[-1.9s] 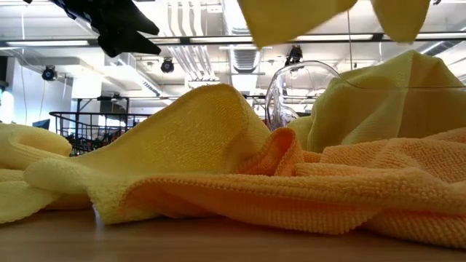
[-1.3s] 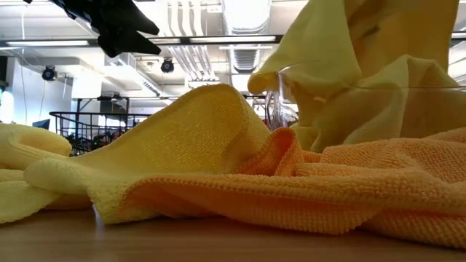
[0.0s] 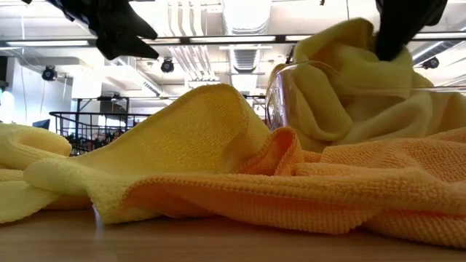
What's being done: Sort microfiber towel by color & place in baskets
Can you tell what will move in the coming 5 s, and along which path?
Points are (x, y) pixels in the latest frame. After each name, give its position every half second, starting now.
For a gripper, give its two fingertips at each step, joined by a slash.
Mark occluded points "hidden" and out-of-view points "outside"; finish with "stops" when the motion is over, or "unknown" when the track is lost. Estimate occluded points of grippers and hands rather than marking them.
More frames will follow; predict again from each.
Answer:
yellow microfiber towel: (349, 80) (363, 77) (359, 84) (349, 96) (343, 108) (341, 114) (346, 111) stops
robot's left gripper: (156, 55)/(155, 39) (151, 62)/(150, 47) (152, 62)/(150, 46) (152, 60)/(151, 45) (153, 60)/(151, 44) (152, 60)/(151, 44) (171, 52)/(169, 36) (213, 58)/(209, 56) (229, 103)/(227, 109) (233, 136)/(231, 144) (230, 150)/(229, 158)
robot's right gripper: (380, 63)/(380, 63) (396, 54)/(396, 58) (432, 17)/(429, 29) (358, 55)/(358, 56) (369, 134)/(369, 134) (367, 142)/(367, 142) (370, 105)/(368, 107) (379, 39)/(366, 58) (368, 9)/(355, 33) (365, 7)/(353, 31) (364, 6)/(352, 30)

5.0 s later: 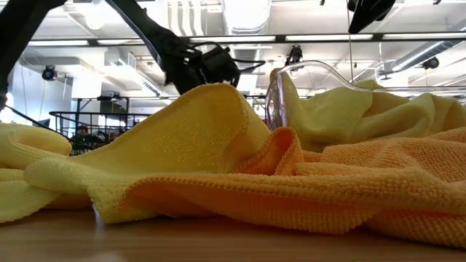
orange microfiber towel: hidden hidden hidden (227, 113) (178, 78) (131, 101) (113, 126) (107, 137) (109, 143) (110, 147) (111, 148)
robot's left gripper: (230, 150)/(229, 158) (228, 163)/(228, 169) (232, 158)/(232, 159) (230, 79)/(230, 79) (178, 43)/(178, 43) (136, 79)/(136, 79) (120, 102)/(120, 102) (110, 118)/(110, 118) (115, 124)/(117, 125) (112, 115)/(123, 122) (125, 93)/(139, 98)
robot's right gripper: (364, 6)/(352, 30) (361, 3)/(349, 28) (360, 3)/(349, 28) (350, 3)/(340, 26) (347, 0)/(337, 24) (344, 2)/(335, 24) (343, 2)/(335, 24) (342, 10)/(334, 30) (342, 9)/(334, 30) (338, 11)/(332, 31) (327, 16)/(328, 33)

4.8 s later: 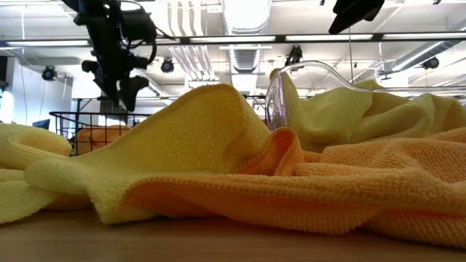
robot's left gripper: (118, 103)/(131, 110) (147, 81)/(156, 80) (176, 43)/(166, 26) (173, 49)/(160, 30) (173, 46)/(160, 26) (173, 47)/(160, 27) (174, 50)/(165, 32) (179, 55)/(177, 36) (185, 25)/(177, 1) (192, 28)/(190, 8) (202, 35)/(204, 18)
robot's right gripper: (334, 12)/(331, 31) (312, 35)/(321, 46) (324, 86)/(336, 87) (334, 113)/(345, 112) (367, 146)/(378, 142) (368, 164)/(382, 161) (368, 173)/(381, 171) (361, 171)/(363, 171) (321, 110)/(321, 110) (269, 27)/(269, 27) (232, 35)/(232, 35)

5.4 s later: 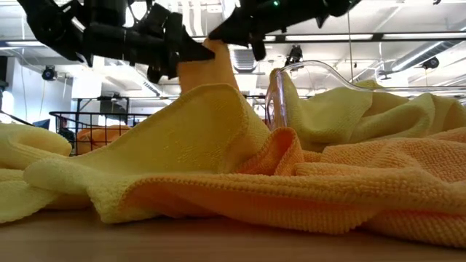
orange microfiber towel: (210, 90) (206, 88) (201, 87) (182, 73) (169, 68) (156, 92) (148, 100) (151, 117) (153, 132) (155, 141) (156, 143)
robot's left gripper: (204, 65)/(212, 55) (212, 65)/(215, 61) (212, 60)/(212, 60) (190, 41)/(190, 41) (181, 35)/(181, 35) (164, 73)/(164, 73) (163, 79)/(163, 79) (163, 98)/(163, 98) (166, 119)/(166, 119) (159, 128)/(164, 127) (147, 125)/(158, 124)
robot's right gripper: (211, 37)/(211, 37) (198, 28)/(198, 28) (205, 39)/(211, 48) (226, 43)/(237, 55) (229, 48)/(241, 59) (231, 50)/(242, 61) (232, 53)/(243, 64) (233, 57)/(244, 68) stops

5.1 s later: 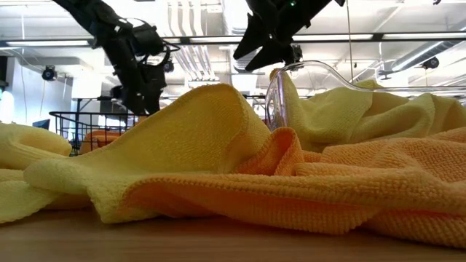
yellow microfiber towel: (167, 156) (167, 156) (167, 156) (167, 156) (167, 156) (167, 156) (167, 156) (168, 157) (153, 132) (166, 63) (282, 27)
robot's left gripper: (147, 120)/(158, 120) (143, 110)/(151, 110) (169, 111)/(169, 111) (157, 125)/(157, 125) (161, 70)/(162, 70) (148, 42)/(148, 42) (140, 37)/(139, 36) (142, 27)/(142, 27) (145, 19)/(145, 18) (146, 21)/(145, 21) (145, 24)/(145, 23)
robot's right gripper: (235, 58)/(247, 68) (241, 48)/(251, 60) (241, 49)/(252, 61) (243, 51)/(254, 63) (244, 5)/(249, 28) outside (202, 19)/(205, 51) (186, 125)/(193, 131) (160, 98)/(160, 99) outside outside

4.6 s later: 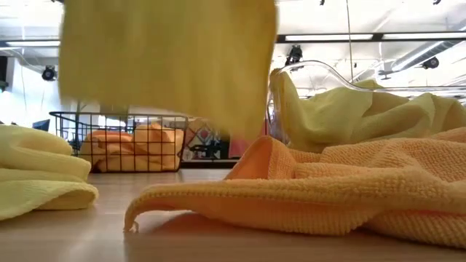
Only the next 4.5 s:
yellow microfiber towel: (346, 111) (346, 111) (346, 111) (344, 114) (344, 115) (344, 115) (344, 115) (344, 116) (344, 121) (344, 120)
yellow microfiber towel: (170, 47) (309, 22) (346, 25) (364, 51) (365, 69) (360, 75) (360, 75) (360, 78) (358, 85) (359, 85)
robot's left gripper: (145, 21)/(145, 21) (145, 24)/(145, 23) (145, 25)/(145, 25) (147, 32)/(147, 32) stops
robot's right gripper: outside outside outside outside (406, 51)/(406, 51) (392, 89)/(392, 89) (361, 40)/(366, 47) (400, 109)/(400, 109) (405, 162)/(405, 162) (393, 113)/(393, 113)

